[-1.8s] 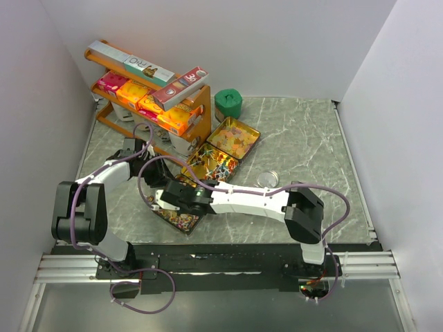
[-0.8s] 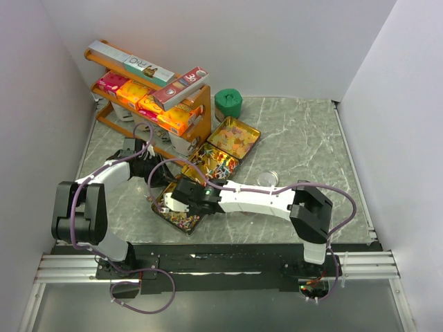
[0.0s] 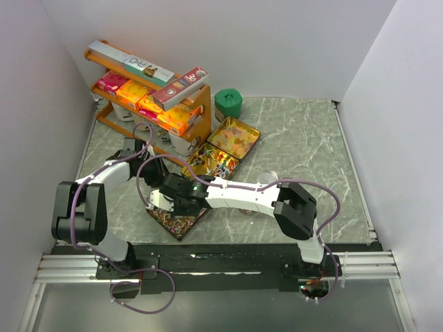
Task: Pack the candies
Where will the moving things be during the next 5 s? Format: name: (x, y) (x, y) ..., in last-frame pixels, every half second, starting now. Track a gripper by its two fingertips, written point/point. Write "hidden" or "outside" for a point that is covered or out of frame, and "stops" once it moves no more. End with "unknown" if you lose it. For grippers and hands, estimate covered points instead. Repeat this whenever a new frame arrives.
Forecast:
metal scoop: (177, 210) (176, 215) (178, 218) (179, 218) (183, 216) (182, 212) (180, 211) (184, 210) (191, 204) (191, 198) (185, 199)
gold tin of swirl lollipops: (178, 211) (175, 214) (176, 214) (178, 214) (182, 212) (184, 210) (182, 211) (184, 209) stops
robot's left gripper: (170, 184)/(175, 181) (167, 186)/(175, 182) (162, 187)/(170, 182) (170, 189)/(174, 187) (172, 188)/(176, 187) (173, 187)/(177, 186) (173, 187)/(177, 185) stops
robot's right gripper: (190, 211)/(190, 210) (192, 214)/(192, 214) (198, 215)/(198, 214) (199, 215)/(199, 214) (202, 214)/(202, 214) (200, 211)/(200, 211) (194, 213)/(194, 212) (197, 212)/(197, 212) (211, 204)/(211, 203) (211, 200)/(211, 199) (204, 199)/(204, 198)

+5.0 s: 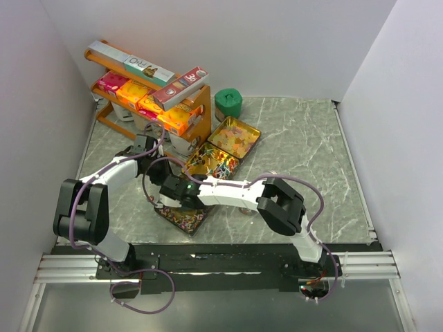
metal scoop: (184, 199) (184, 202) (183, 201) (182, 201) (181, 202) (180, 202) (180, 201) (181, 198) (195, 189) (220, 180) (247, 187)
robot's left gripper: (175, 184)/(178, 183) (175, 184)/(178, 183) (175, 184)/(178, 183) (175, 184)/(178, 183) (175, 185)/(178, 184) (175, 184)/(178, 183) (172, 185)/(179, 183) (168, 182)/(181, 177) (158, 171)/(179, 165) (157, 163)/(178, 157) (160, 169)/(180, 162)
robot's right gripper: (204, 199)/(204, 198) (200, 201)/(200, 201) (193, 203)/(193, 202) (191, 207)/(190, 207) (190, 212)/(191, 211) (193, 214)/(193, 213) (200, 207)/(200, 206) (203, 204)/(203, 203) (216, 199)/(217, 198) (247, 197)/(247, 196) (268, 209)/(269, 208)

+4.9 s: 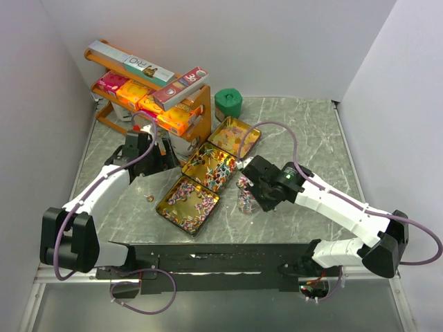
metal scoop: (246, 185) (252, 200) (251, 201) (251, 202) (251, 203) (251, 203) (251, 202) (251, 192) (240, 173) (231, 158) (227, 155)
robot's left gripper: (160, 170)/(180, 163) (161, 169)/(180, 162) (161, 171)/(180, 164) (160, 171)/(179, 164) (159, 171)/(178, 164) (158, 171)/(178, 164) (161, 171)/(181, 165) (175, 172)/(192, 170) (191, 155)/(206, 156) (205, 157)/(216, 158) (207, 156)/(218, 157)
robot's right gripper: (265, 205)/(265, 205) (272, 219)/(272, 219) (265, 220)/(266, 220) (266, 225)/(267, 225) (260, 220)/(261, 220) (259, 219)/(259, 219) (257, 217)/(257, 218) (260, 211)/(260, 211) (253, 187)/(253, 187) (252, 173)/(252, 172) (249, 168)/(250, 167)

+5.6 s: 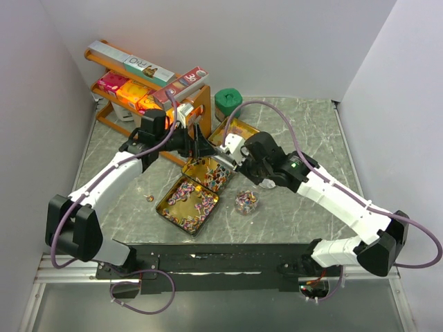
metal scoop: (224, 158) (222, 161) (225, 152) (230, 133) (234, 119) (236, 117) (237, 118) (239, 119) (242, 118) (248, 122) (248, 125)
robot's left gripper: (206, 151)/(218, 153) (218, 161)/(218, 161) (215, 151)/(215, 151) (214, 130)/(214, 130) (222, 122)/(222, 122) (226, 119)/(226, 119) (226, 126)/(226, 125) (226, 128)/(227, 128) (212, 135)/(225, 126) (208, 142)/(221, 139) (210, 160)/(223, 159)
robot's right gripper: (246, 172)/(247, 172) (243, 177)/(244, 176) (246, 153)/(267, 146) (254, 116)/(262, 124) (248, 108)/(254, 116) (245, 106)/(247, 110) (240, 101)/(245, 110) (245, 105)/(245, 106) (251, 100)/(252, 101) (252, 104)/(253, 104) (250, 107)/(251, 107)

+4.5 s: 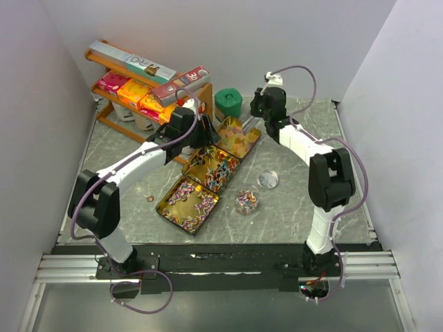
metal scoop: (249, 123) (248, 125) (248, 128) (249, 133) (250, 137) (251, 135) (251, 134) (252, 132) (265, 117) (261, 124) (248, 133)
robot's left gripper: (209, 141)/(221, 139) (209, 161)/(222, 160) (212, 166)/(224, 166) (214, 172)/(223, 172) (215, 173)/(223, 173) (216, 175)/(224, 175) (215, 175)/(226, 175) (215, 168)/(231, 168) (233, 132)/(251, 133) (252, 121)/(259, 123) (248, 129)/(248, 130)
robot's right gripper: (252, 103)/(254, 103) (249, 107)/(251, 107) (248, 105)/(249, 105) (251, 120)/(253, 120) (246, 125)/(247, 125) (236, 129)/(238, 129) (255, 115)/(257, 115) (252, 114)/(254, 114) (270, 90)/(272, 90) (261, 97)/(263, 97) (256, 107)/(274, 104)

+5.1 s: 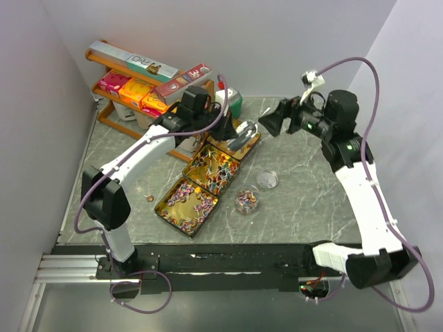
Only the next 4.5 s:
metal scoop: (244, 135) (228, 162) (222, 174) (229, 168) (242, 153) (245, 145) (240, 143) (235, 141) (237, 140) (239, 140)
robot's left gripper: (238, 136)/(238, 136) (222, 168)/(222, 168) (218, 175)/(218, 175) (217, 173)/(217, 174) (202, 142)/(213, 154) (193, 151)/(207, 155) (195, 164)/(207, 168) (193, 170)/(204, 174) stops
robot's right gripper: (260, 118)/(278, 110) (242, 147)/(247, 131) (242, 170)/(243, 157) (237, 171)/(237, 170) (252, 158)/(252, 157) (256, 138)/(257, 138) (257, 133)/(258, 132) (246, 136)/(246, 135) (256, 136)/(256, 135) (253, 143)/(253, 142)

